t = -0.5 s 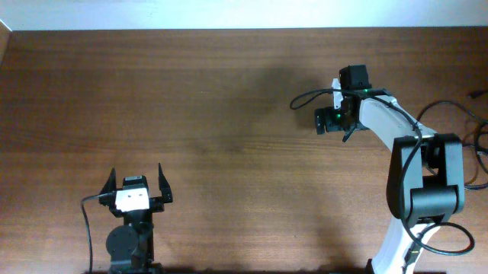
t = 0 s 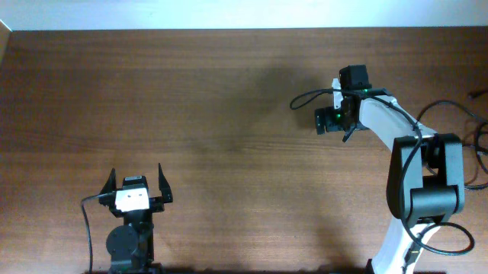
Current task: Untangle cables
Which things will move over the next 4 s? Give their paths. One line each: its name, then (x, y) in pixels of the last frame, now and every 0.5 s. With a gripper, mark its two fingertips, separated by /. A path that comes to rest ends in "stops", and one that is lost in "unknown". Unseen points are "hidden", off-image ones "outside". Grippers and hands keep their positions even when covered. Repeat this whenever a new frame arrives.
robot's right gripper: (320, 127)/(352, 123) (319, 123)/(351, 120) (294, 73)/(332, 61) (384, 96)/(446, 89) (419, 179)/(484, 186) (395, 152)/(440, 163) (384, 156)/(420, 168) (364, 164)/(405, 168) (362, 165)/(405, 167)

